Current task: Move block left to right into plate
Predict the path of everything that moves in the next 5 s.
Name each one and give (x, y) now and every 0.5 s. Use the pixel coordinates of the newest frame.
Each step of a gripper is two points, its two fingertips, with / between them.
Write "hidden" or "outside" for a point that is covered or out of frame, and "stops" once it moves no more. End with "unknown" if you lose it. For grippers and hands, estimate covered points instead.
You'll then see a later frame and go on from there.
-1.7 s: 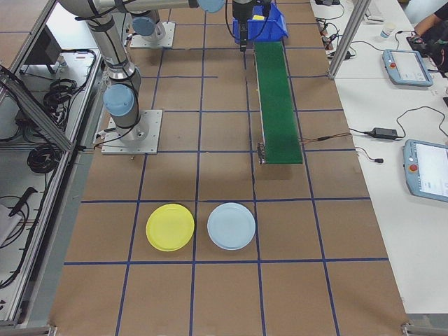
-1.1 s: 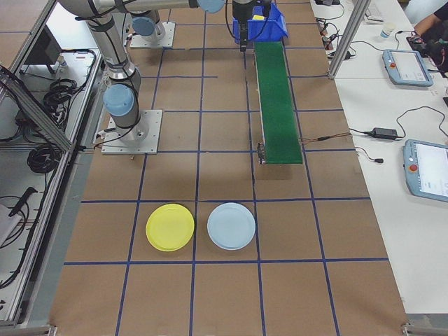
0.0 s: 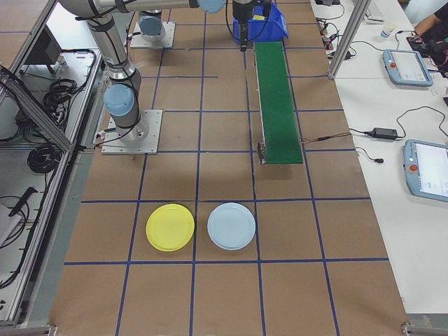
purple block: hidden hidden hidden hidden hidden hidden hidden (271, 41) (271, 45) (271, 50) (272, 54)
robot's left gripper: (254, 5)/(253, 13) (249, 15)/(249, 23) (244, 25)/(243, 27) (250, 18)/(249, 20) (259, 1)/(259, 3) (265, 9)/(265, 11) (273, 33)/(272, 36) (271, 38)/(270, 47) (270, 28)/(269, 38) (267, 4)/(268, 14) (265, 4)/(269, 13)

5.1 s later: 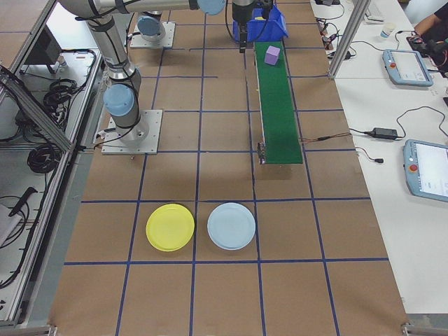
purple block: (272, 55) (273, 59) (274, 63) (274, 67) (275, 72) (275, 77) (276, 81) (276, 85) (277, 90) (277, 95) (278, 101)
yellow block: hidden hidden hidden hidden hidden hidden (258, 14) (262, 24) (266, 35) (268, 41) hidden
robot's left gripper: (265, 7)/(270, 16) (264, 14)/(268, 23) (261, 18)/(265, 26) (261, 26)/(262, 28) (264, 21)/(264, 22) (261, 6)/(262, 8) (258, 9)/(259, 10) (262, 25)/(262, 27) (265, 39)/(264, 41) (270, 36)/(269, 44) (271, 31)/(270, 40)
robot's right gripper: (241, 38)/(242, 53) (241, 39)/(242, 53) (241, 39)/(242, 54) (241, 39)/(242, 54) (241, 39)/(242, 54) (241, 40)/(242, 54) (241, 40)/(242, 55) (243, 42)/(244, 57) (261, 51)/(260, 66) (281, 72)/(280, 87) (282, 86)/(279, 102)

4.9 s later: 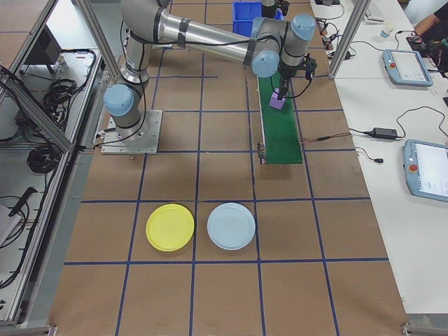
purple block: (278, 99) (279, 104) (279, 109) (280, 112) (280, 115) (280, 123) (278, 138) (267, 164) (240, 207) (232, 221) (231, 223)
yellow block: hidden (272, 44) (272, 47) (273, 51) (273, 55) (274, 59) (274, 64) (275, 68) (275, 73) (276, 78) hidden
robot's left gripper: (271, 34)/(270, 43) (266, 18)/(265, 27) outside outside outside outside outside outside stops
robot's right gripper: (282, 83)/(280, 98) (285, 91)/(280, 108) (284, 95)/(280, 112) (285, 101)/(282, 118) (284, 105)/(281, 120) (281, 116)/(280, 121) (281, 134)/(281, 139) (260, 182)/(260, 188) (234, 209)/(236, 227) (231, 210)/(232, 229) (233, 205)/(234, 224)

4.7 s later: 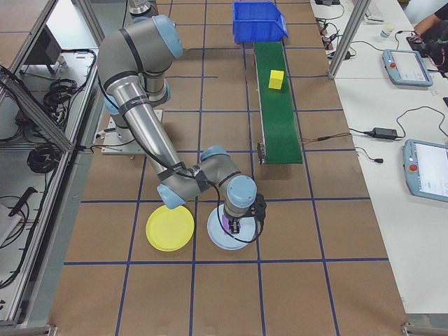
yellow block: (276, 80) hidden hidden hidden (279, 100) (279, 104) (280, 109) (280, 113) (280, 117) (279, 122) (270, 142)
robot's right gripper: (231, 210)/(232, 228) (241, 195)/(242, 213) (269, 155)/(274, 171) (283, 118)/(284, 133) (283, 104)/(283, 121) (282, 101)/(282, 119) (285, 101)/(284, 119) (285, 104)/(284, 122) (284, 109)/(283, 123) (282, 119)/(282, 124) (279, 127)/(280, 132)

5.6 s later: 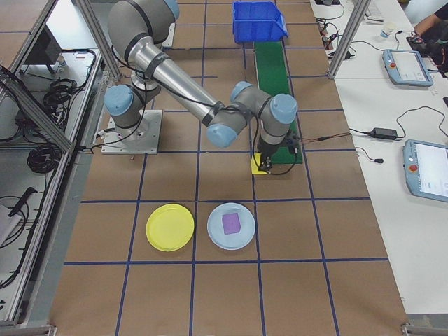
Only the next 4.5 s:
yellow block: (260, 164) (202, 207) (172, 221) (165, 223) stops
robot's right gripper: (252, 170)/(253, 176) (201, 203)/(202, 212) (173, 213)/(172, 232) (169, 212)/(167, 236) (179, 203)/(180, 227) (202, 158)/(207, 181) (222, 102)/(224, 122) (239, 54)/(238, 70) (244, 30)/(242, 44) (245, 31)/(245, 45)

